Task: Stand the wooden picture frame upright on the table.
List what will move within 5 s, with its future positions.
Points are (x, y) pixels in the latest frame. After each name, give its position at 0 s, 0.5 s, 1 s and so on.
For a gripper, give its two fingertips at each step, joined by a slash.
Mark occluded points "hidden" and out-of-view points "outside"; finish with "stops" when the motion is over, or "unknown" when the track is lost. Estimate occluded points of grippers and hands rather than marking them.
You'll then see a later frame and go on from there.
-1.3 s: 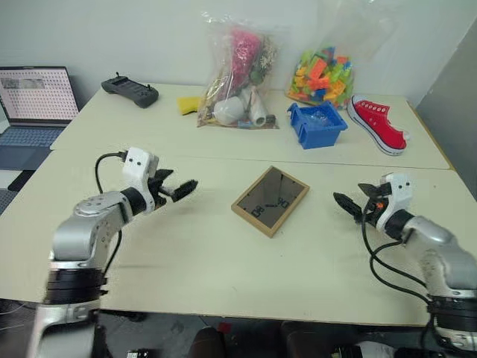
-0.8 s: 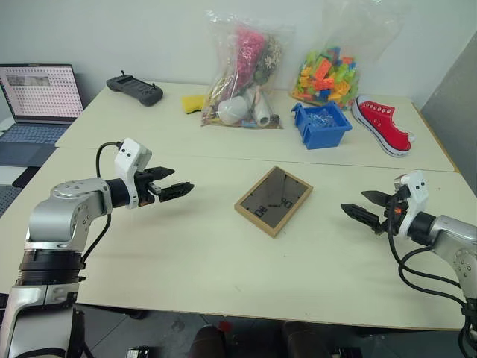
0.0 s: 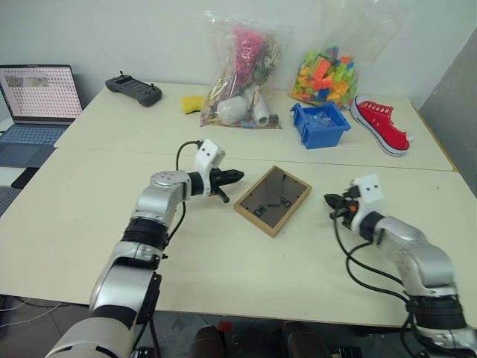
wooden picture frame: (273, 201) (264, 214) (253, 230) (244, 243) (244, 243) (233, 241) (233, 240) (238, 200) (238, 205) (238, 210) (243, 209)
left gripper: (243, 175)/(244, 174) (232, 208)/(234, 209) (212, 243)/(215, 246) (201, 273)/(206, 276) (222, 263)/(227, 258) (240, 261)/(244, 254) (238, 266)/(243, 260) (238, 230)/(242, 225) (236, 232)/(240, 227) (234, 235)/(238, 230) (235, 231)/(240, 226)
right gripper: (326, 196)/(324, 196) (308, 203)/(306, 204) (297, 213)/(296, 214) (290, 221)/(288, 222) (274, 236)/(273, 237) (262, 240)/(261, 242) (271, 230)/(269, 232) (262, 177)/(258, 187) (275, 174)/(268, 193) (287, 172)/(279, 199) (292, 166)/(285, 193)

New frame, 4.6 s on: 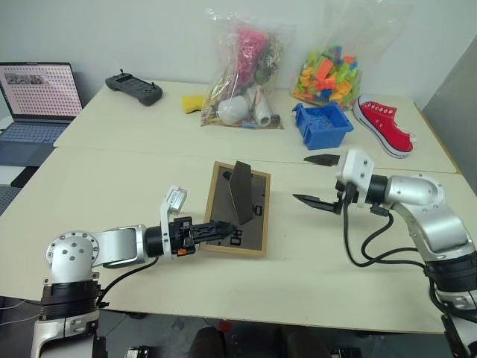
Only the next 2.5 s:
wooden picture frame: (236, 208) (244, 209) (252, 209) (254, 191) (240, 178) (244, 176)
left gripper: (232, 233)/(236, 228) (236, 230)/(241, 225) (240, 228)/(246, 222) (206, 224)/(210, 221) (186, 204)/(206, 216) (182, 197)/(206, 212)
right gripper: (304, 159)/(292, 195) (289, 168)/(283, 193) (274, 176)/(275, 192) (269, 167)/(271, 183) (251, 185)/(247, 196) (255, 195)/(246, 209)

